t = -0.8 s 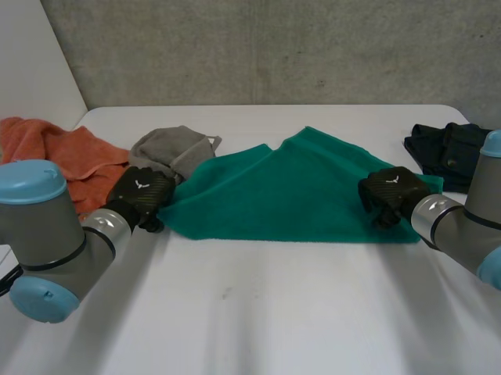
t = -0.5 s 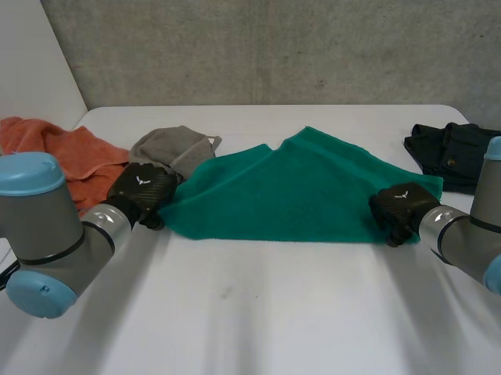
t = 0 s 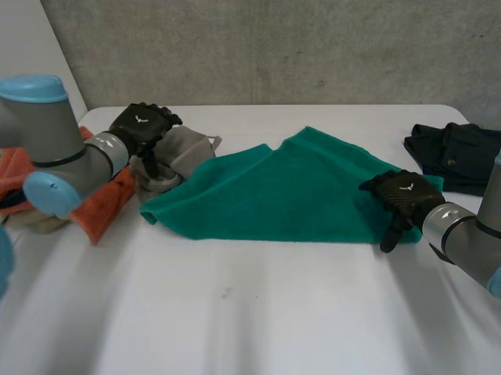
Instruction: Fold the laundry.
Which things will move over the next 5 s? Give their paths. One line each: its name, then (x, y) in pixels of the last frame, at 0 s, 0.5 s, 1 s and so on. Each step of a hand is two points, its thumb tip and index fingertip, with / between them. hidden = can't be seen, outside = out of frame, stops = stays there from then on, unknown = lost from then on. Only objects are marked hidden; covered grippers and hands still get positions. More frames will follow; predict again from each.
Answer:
green towel: (294, 193) (294, 193) (294, 193) (294, 193) (294, 192) (299, 189) (303, 186) (300, 182) (281, 171) (263, 161) (247, 146)
gray towel: (171, 160) (164, 152) (123, 147) (81, 142) (49, 138) stops
left black-gloved robot hand: (153, 174)/(181, 123) (147, 135)/(157, 116) (140, 170)/(155, 142) (132, 205)/(153, 167) (129, 225)/(152, 181) (143, 182)/(156, 154) (156, 144)/(161, 128) (160, 123)/(164, 106) (155, 91)/(159, 74) (149, 59)/(155, 42) (150, 13)/(158, 0)
right black-gloved robot hand: (385, 249)/(361, 187) (386, 248)/(361, 185) (383, 249)/(356, 186) (380, 251)/(352, 187) (380, 251)/(352, 190) (392, 243)/(373, 202) (401, 240)/(389, 212) (401, 250)/(386, 215) (388, 251)/(370, 205) (375, 253)/(353, 194) (380, 258)/(361, 202)

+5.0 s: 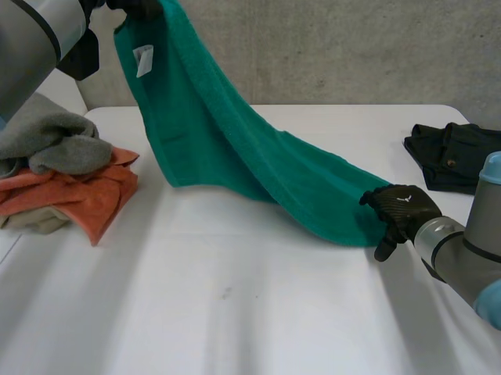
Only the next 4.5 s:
green towel: (247, 146) (237, 153) (239, 225) (226, 202) (205, 47) (230, 108) (254, 169) (256, 116) (257, 64) (258, 33)
left black-gloved robot hand: (150, 13)/(158, 0) (153, 9)/(162, 0) (142, 15)/(152, 0) outside outside outside (122, 173)/(129, 162) outside outside outside
right black-gloved robot hand: (380, 258)/(361, 202) (374, 245)/(362, 232) (307, 323)/(268, 253) (274, 202)/(262, 155) outside outside (389, 201)/(383, 192) outside outside outside

